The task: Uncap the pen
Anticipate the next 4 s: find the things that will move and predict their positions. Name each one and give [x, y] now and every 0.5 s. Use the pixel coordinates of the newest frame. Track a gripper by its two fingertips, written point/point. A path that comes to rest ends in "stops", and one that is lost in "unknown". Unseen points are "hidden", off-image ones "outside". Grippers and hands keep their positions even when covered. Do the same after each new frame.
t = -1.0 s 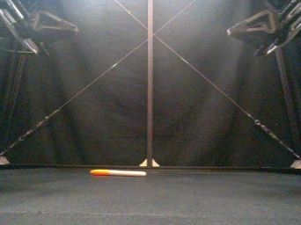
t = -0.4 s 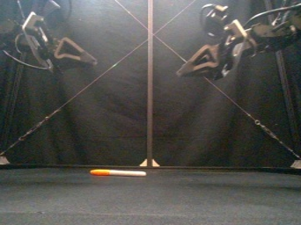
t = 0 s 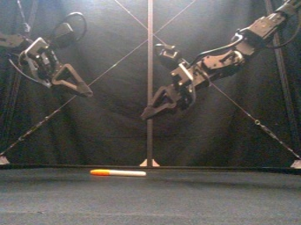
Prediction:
white pen with orange cap: [118, 173] [118, 173] [118, 173] [125, 171] [118, 153] [111, 135] [106, 120] [106, 117] [107, 110]
robot's left gripper: [92, 90]/[92, 90] [90, 99]/[89, 95] [90, 101]/[88, 94] [90, 108]/[88, 101] [95, 114]/[92, 109] [92, 116]/[89, 109] [96, 122]/[93, 116] [94, 120]/[93, 118] [91, 113]/[90, 110]
robot's right gripper: [144, 111]/[144, 111] [126, 145]/[133, 147] [128, 168]/[136, 168] [138, 166]/[140, 165] [131, 135]/[132, 136] [128, 121]/[129, 122] [124, 116]/[126, 117] [126, 112]/[127, 114] [135, 109]/[136, 110]

